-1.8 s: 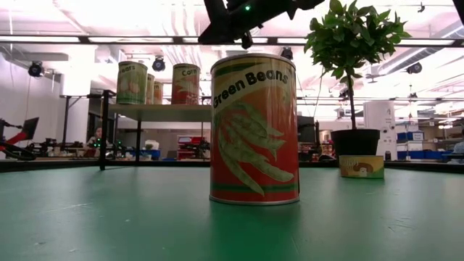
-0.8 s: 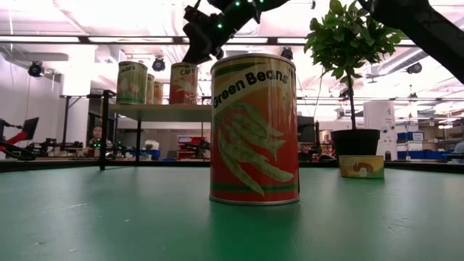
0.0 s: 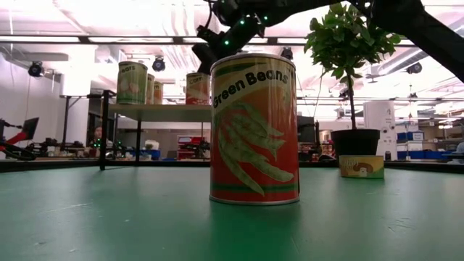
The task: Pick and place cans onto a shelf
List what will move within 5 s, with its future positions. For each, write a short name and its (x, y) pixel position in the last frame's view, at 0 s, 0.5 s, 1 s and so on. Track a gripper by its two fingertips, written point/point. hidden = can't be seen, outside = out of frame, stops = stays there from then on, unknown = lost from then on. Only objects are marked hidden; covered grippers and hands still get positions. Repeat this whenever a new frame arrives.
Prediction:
green beans can: (254, 129) (254, 129) (254, 129) (254, 129) (254, 129) (254, 129) (254, 129) (262, 129) (279, 128) (278, 58) (252, 15)
robot's left gripper: outside outside outside outside outside (175, 20)/outside (180, 87)/(170, 79) (211, 112)/(211, 111) (228, 102)/(228, 102) (187, 10)/(182, 5) outside
robot's right gripper: (196, 80)/(196, 80) (193, 50)/(193, 50) (201, 8)/(201, 8) (252, 15)/(252, 15) (330, 13)/(330, 13) (381, 18)/(345, 51) (333, 93)/(309, 102) (284, 99)/(285, 123) (272, 80)/(273, 105) outside/(280, 41) outside/(252, 1)

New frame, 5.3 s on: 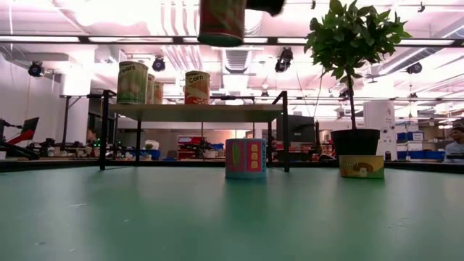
green beans can: (222, 11) (215, 39) (207, 68) (204, 80) (204, 81) (204, 82) (204, 83) (196, 83) stops
robot's right gripper: outside/(223, 1) (199, 24)/(206, 35) (197, 63)/(204, 70) (197, 78)/(205, 83) (200, 70)/(209, 76) (212, 57)/(219, 66) (226, 81)/(228, 82) (212, 84)/(212, 84) (213, 64)/(213, 64) (210, 46)/(210, 46) (215, 68)/(215, 68)

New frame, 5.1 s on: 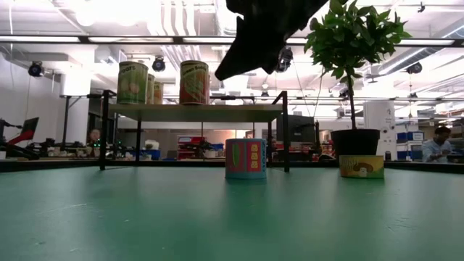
blue and pink can: (246, 159) (246, 159) (246, 159) (246, 159) (246, 157) (244, 151) (243, 145) (242, 128) (240, 97) (235, 90) (235, 92)
robot's right gripper: (216, 71)/(216, 71) (220, 78)/(220, 78) (225, 89)/(226, 91) (244, 113)/(244, 115) (248, 140)/(251, 142) (237, 138)/(243, 142) (232, 148)/(237, 150) (223, 99)/(229, 106) (226, 72)/(233, 75) (225, 87)/(235, 88) (226, 95)/(236, 96)

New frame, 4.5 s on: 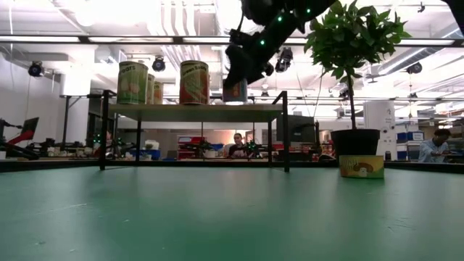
robot's right gripper: (225, 87)/(235, 88) (226, 95)/(236, 96) (223, 98)/(236, 99) (225, 80)/(238, 83) (243, 82)/(245, 82) (236, 93)/(236, 93) (237, 79)/(237, 79) (274, 56)/(274, 56) outside outside outside

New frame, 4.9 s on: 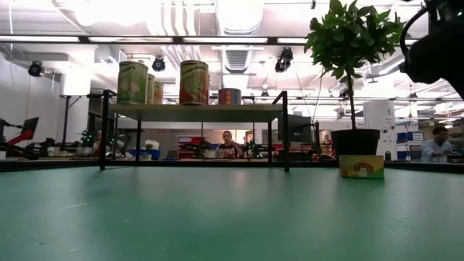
yellow patterned can: hidden hidden hidden (417, 124) (314, 83) (249, 66) (242, 87) (241, 91) (241, 92) (239, 92) (236, 91)
robot's right gripper: outside outside outside (461, 87)/outside (303, 38)/(326, 57) (235, 66)/(250, 74) (239, 90)/(252, 92) (231, 91)/(248, 93) (233, 70)/(249, 74) (262, 80)/(267, 80) (254, 92)/(255, 92)

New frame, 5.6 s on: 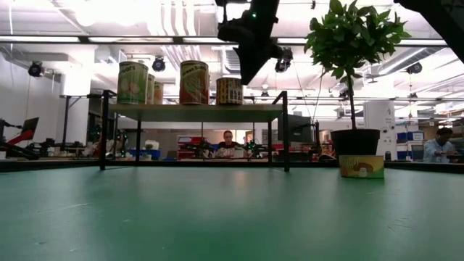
flat yellow-green can: (362, 167) (362, 167) (362, 167) (362, 167) (362, 167) (362, 167) (362, 167) (362, 167) (355, 164) (334, 136) (309, 99)
robot's right gripper: (243, 86)/(243, 86) (233, 82)/(234, 82) (233, 76)/(233, 76) (260, 37)/(260, 38) (373, 103)/(373, 104) (362, 122)/(362, 122) (363, 134)/(374, 140) (380, 176)/(384, 168) (352, 176)/(359, 169) (335, 144)/(344, 146) (279, 72)/(289, 85)

